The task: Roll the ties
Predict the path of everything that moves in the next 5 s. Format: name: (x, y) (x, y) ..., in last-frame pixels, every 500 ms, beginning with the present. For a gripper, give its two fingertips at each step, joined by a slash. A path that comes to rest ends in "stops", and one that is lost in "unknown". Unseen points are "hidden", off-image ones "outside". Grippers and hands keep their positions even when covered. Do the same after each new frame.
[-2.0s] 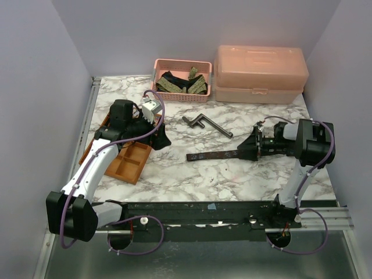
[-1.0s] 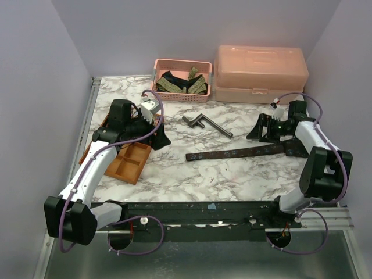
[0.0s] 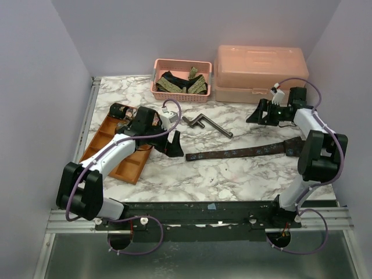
dark brown patterned tie: (256, 151) (256, 151) (256, 151) (254, 151) (248, 152) (255, 151) stops
robot's left gripper: (172, 147)/(184, 154) (179, 155)/(186, 156) (185, 158)/(190, 158) (189, 158)/(190, 157) (180, 157)/(180, 157) (195, 149)/(195, 149) (203, 151)/(208, 150) stops
robot's right gripper: (247, 121)/(258, 123) (251, 137)/(263, 135) (251, 140)/(262, 137) (248, 141)/(258, 139) (234, 145)/(243, 144) (227, 142)/(234, 144) (225, 144)/(231, 147) (216, 146)/(220, 148) (209, 151)/(213, 152) stops

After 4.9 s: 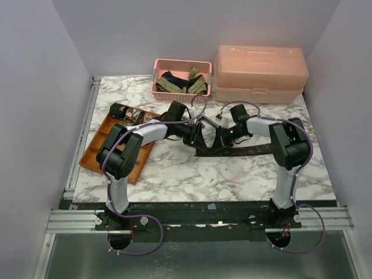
dark brown patterned tie: (256, 151) (256, 151) (256, 151) (256, 151) (258, 152) (260, 152) (263, 154) (265, 154) (266, 154) (268, 155) (269, 156)
robot's left gripper: (206, 149)/(208, 149) (204, 154)/(206, 154) (198, 139)/(205, 150) (203, 147)/(206, 165) (208, 152)/(209, 161) (210, 156)/(211, 158) (214, 157)/(214, 160) (219, 161)/(219, 164) stops
robot's right gripper: (211, 152)/(211, 152) (211, 152)/(211, 152) (211, 153)/(211, 153) (212, 156)/(212, 156) (213, 158)/(213, 158) (228, 146)/(230, 146) (253, 153)/(254, 153) (258, 151)/(259, 152) (272, 144)/(274, 145) (281, 151)/(283, 151) (275, 143)/(280, 145)

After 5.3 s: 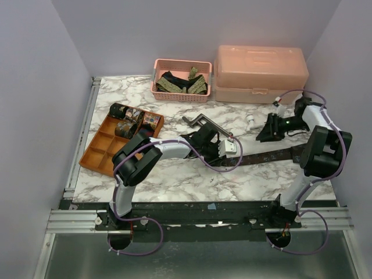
robot's left gripper: (221, 162)/(221, 166) (221, 162)/(221, 166) (220, 161)/(221, 167) (219, 156)/(221, 171) (220, 153)/(222, 168) (223, 151)/(225, 166) (223, 158)/(224, 162) (211, 156)/(215, 169) (211, 152)/(214, 163) (222, 156)/(223, 162) (226, 155)/(227, 161)
robot's right gripper: (256, 139)/(260, 141) (231, 156)/(234, 159) (225, 162)/(226, 163) (225, 159)/(225, 159) (226, 159)/(226, 159) (226, 158)/(226, 158) (226, 157)/(226, 157) (227, 159)/(227, 159) stops

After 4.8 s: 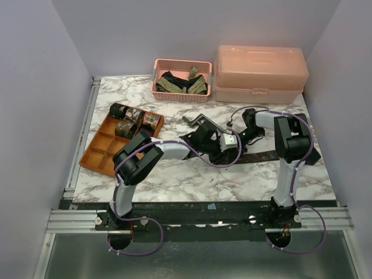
robot's left gripper: (227, 156)/(228, 162) (223, 157)/(224, 162) (222, 157)/(224, 162) (222, 157)/(223, 162) (210, 152)/(214, 169) (220, 153)/(222, 167) (225, 158)/(225, 162) (224, 157)/(225, 163) (220, 155)/(222, 168) (229, 157)/(230, 162) (219, 159)/(220, 164)
robot's right gripper: (226, 160)/(226, 160) (226, 160)/(226, 160) (229, 155)/(232, 156) (224, 157)/(226, 158) (226, 160)/(226, 160) (226, 160)/(226, 160) (226, 160)/(228, 161) (229, 160)/(229, 160) (230, 161)/(230, 161) (231, 161)/(231, 161) (229, 155)/(233, 157)

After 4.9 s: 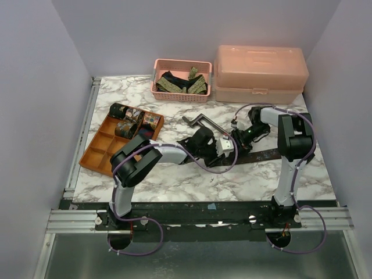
robot's left gripper: (221, 159)/(222, 164) (216, 159)/(217, 164) (216, 159)/(217, 164) (210, 152)/(215, 167) (216, 157)/(219, 168) (218, 158)/(220, 162) (219, 156)/(220, 161) (218, 155)/(220, 164) (202, 147)/(208, 163) (209, 148)/(215, 165) (219, 151)/(222, 164)
robot's right gripper: (230, 157)/(233, 158) (222, 157)/(226, 160) (219, 160)/(220, 160) (220, 161)/(220, 161) (221, 161)/(221, 161) (221, 159)/(222, 160) (221, 153)/(226, 156) (223, 158)/(223, 158) (225, 160)/(225, 160) stops

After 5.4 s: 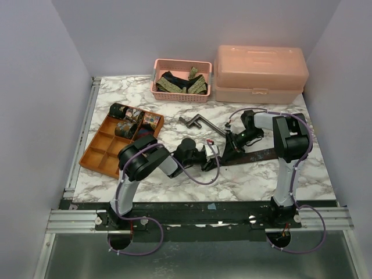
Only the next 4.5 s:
dark brown patterned tie: (265, 154) (260, 155) (258, 155) stops
robot's left gripper: (220, 158)/(222, 164) (215, 158)/(216, 163) (213, 157)/(214, 162) (208, 153)/(211, 164) (215, 154)/(217, 166) (221, 158)/(221, 162) (217, 156)/(218, 160) (216, 156)/(217, 160) (216, 155)/(217, 162) (213, 151)/(216, 164)
robot's right gripper: (223, 160)/(225, 161) (221, 154)/(227, 157) (215, 156)/(218, 157) (220, 159)/(220, 159) (224, 160)/(224, 160) (223, 158)/(225, 159) (221, 153)/(225, 155) (221, 158)/(223, 158) stops

